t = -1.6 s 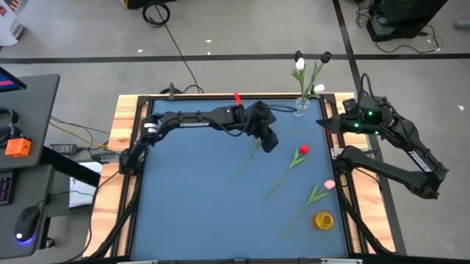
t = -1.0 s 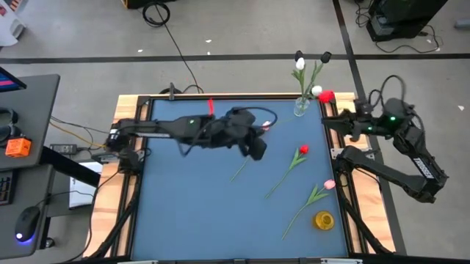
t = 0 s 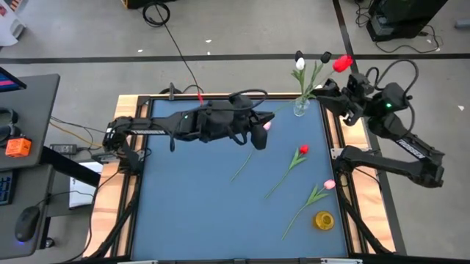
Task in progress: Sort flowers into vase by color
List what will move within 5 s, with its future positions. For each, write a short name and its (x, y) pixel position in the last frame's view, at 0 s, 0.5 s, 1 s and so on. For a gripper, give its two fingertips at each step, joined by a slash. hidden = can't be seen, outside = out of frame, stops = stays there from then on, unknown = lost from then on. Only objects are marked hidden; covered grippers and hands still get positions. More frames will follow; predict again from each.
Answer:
red tulip: (311, 89) (307, 100) (304, 112) (303, 127) (311, 160) (322, 190) (322, 203) (318, 207) (315, 205) stops
robot's left gripper: (273, 115)/(274, 115) (273, 114)/(273, 114) (261, 123)/(266, 129) (259, 131)/(266, 141) (259, 136)/(266, 145) (260, 140)/(267, 149) (265, 152)/(271, 161) (268, 155)/(273, 165) (268, 153)/(274, 161) (266, 136)/(273, 142) (255, 134)/(261, 139)
robot's right gripper: (315, 97)/(309, 91) (300, 94)/(298, 92) (292, 108)/(292, 107) (299, 132)/(299, 132) (311, 166)/(311, 166) (324, 195)/(323, 194) (325, 205)/(325, 205) (340, 223)/(339, 212) (329, 203)/(330, 197) (323, 172)/(322, 169) (317, 144)/(317, 143)

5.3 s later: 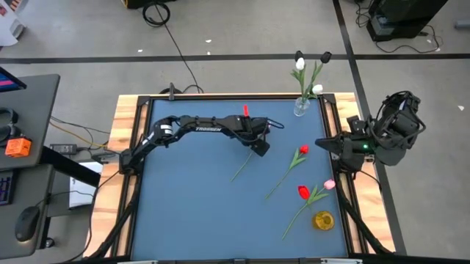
pink tulip: (251, 152) (251, 152) (261, 149) (277, 145) (293, 140) (296, 143) (299, 139) (299, 141) (300, 143) (317, 162) (335, 181)
robot's left gripper: (251, 140)/(257, 145) (252, 144)/(257, 148) (255, 144)/(255, 145) (267, 141)/(267, 142) (295, 141)/(295, 141) (298, 143)/(298, 144) (298, 145)/(298, 147) (298, 149)/(298, 149) (292, 149)/(293, 152) (282, 136)/(284, 143) (278, 142)/(280, 149)
robot's right gripper: (315, 143)/(316, 142) (315, 143)/(316, 141) (315, 140)/(316, 137) (310, 137)/(313, 135) (301, 142)/(305, 138) (301, 140)/(302, 139) (299, 139)/(299, 139) (297, 143)/(299, 140) (299, 140)/(300, 140) (314, 155)/(314, 155) (334, 185)/(334, 185)

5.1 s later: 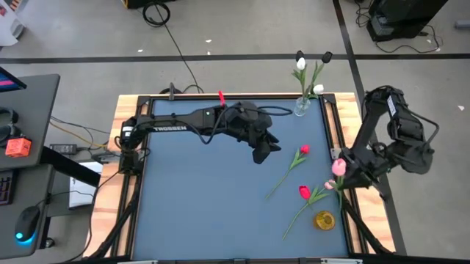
pink tulip: (339, 185) (341, 199) (341, 208) (332, 210) (326, 210) (319, 210) stops
robot's left gripper: (278, 142)/(280, 149) (279, 142)/(282, 148) (279, 141)/(282, 147) (281, 139)/(284, 145) (280, 140)/(284, 146) (278, 146)/(282, 153) (281, 155)/(286, 161) (287, 153)/(291, 160) (292, 155)/(295, 162) (287, 173)/(290, 181) (279, 173)/(281, 178)
robot's right gripper: (338, 189)/(338, 189) (340, 202)/(339, 202) (341, 209)/(341, 209) (337, 216)/(336, 214) (342, 217)/(337, 207) (345, 197)/(340, 186) (336, 168)/(333, 159) (330, 167)/(327, 160) (324, 163)/(323, 157) (321, 162)/(319, 156) (320, 166)/(318, 160)

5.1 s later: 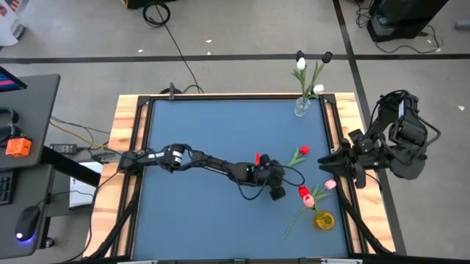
red tulip with leaves: (287, 171) (288, 162) (289, 153) (288, 131) (308, 130) (311, 128) (313, 130) (325, 153) (329, 174) (328, 177) (325, 194)
robot's left gripper: (278, 174)/(279, 177) (277, 174)/(277, 174) (281, 157)/(281, 157) (275, 138)/(275, 138) (290, 142)/(290, 142) (292, 140)/(292, 140) (286, 146)/(289, 150) (284, 152)/(288, 159) (279, 155)/(282, 162) (278, 149)/(282, 155) (278, 149)/(281, 156)
robot's right gripper: (320, 167)/(318, 162) (319, 168)/(318, 162) (318, 159)/(318, 153) (312, 144)/(313, 141) (304, 137)/(307, 133) (301, 132)/(304, 129) (303, 133)/(303, 133) (321, 163)/(321, 162) (332, 186)/(332, 185) (327, 187)/(327, 186) (328, 197)/(328, 196)

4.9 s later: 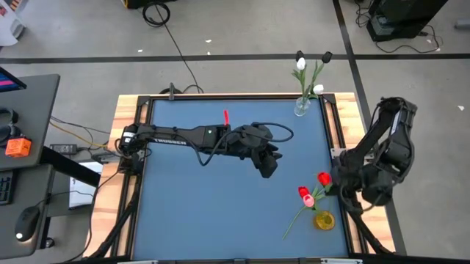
red tulip with leaves: (326, 192) (319, 202) (318, 202) (317, 202) (317, 204) (317, 207) stops
robot's left gripper: (278, 149)/(281, 156) (278, 154)/(282, 161) (279, 170)/(282, 177) (281, 180)/(284, 186) (294, 192)/(297, 199) (299, 207)/(300, 214) (294, 206)/(296, 213) (293, 197)/(295, 203) (290, 194)/(291, 202) (283, 193)/(285, 200) (280, 193)/(282, 200)
robot's right gripper: (327, 194)/(327, 193) (335, 211)/(332, 200) (333, 205)/(331, 195) (329, 190)/(327, 181) (324, 187)/(323, 180) (324, 189)/(323, 181) (333, 181)/(336, 173) (332, 173)/(340, 171) (327, 177)/(335, 177) (323, 174)/(331, 175) (319, 185)/(326, 185)

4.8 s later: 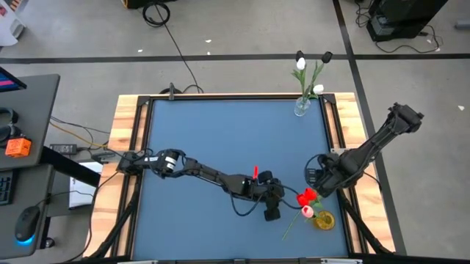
red tulip: (312, 209) (313, 217) stops
pink tulip: (315, 216) (318, 221) (320, 226) stops
red tulip with leaves: (316, 205) (315, 212) (314, 218) (314, 215) stops
pink tulip: (308, 208) (308, 208) (307, 208) (303, 204) (299, 202) (297, 204) (292, 195) (286, 178) (281, 166) (281, 163) (283, 159)
robot's left gripper: (280, 193)/(282, 200) (279, 193)/(281, 200) (278, 194)/(279, 201) (278, 193)/(279, 201) (279, 191)/(281, 198) (278, 193)/(280, 201) (276, 196)/(278, 202) (280, 192)/(282, 197) (282, 181)/(284, 185) (285, 179)/(285, 180) (286, 180)/(286, 180)
robot's right gripper: (321, 180)/(328, 181) (315, 191)/(322, 192) (312, 199)/(319, 199) (302, 195)/(308, 194) (305, 188)/(311, 188) (306, 194)/(312, 194) (304, 189)/(305, 189) (292, 171)/(292, 171) (281, 162)/(281, 162) (281, 160)/(281, 160) (282, 159)/(282, 159)

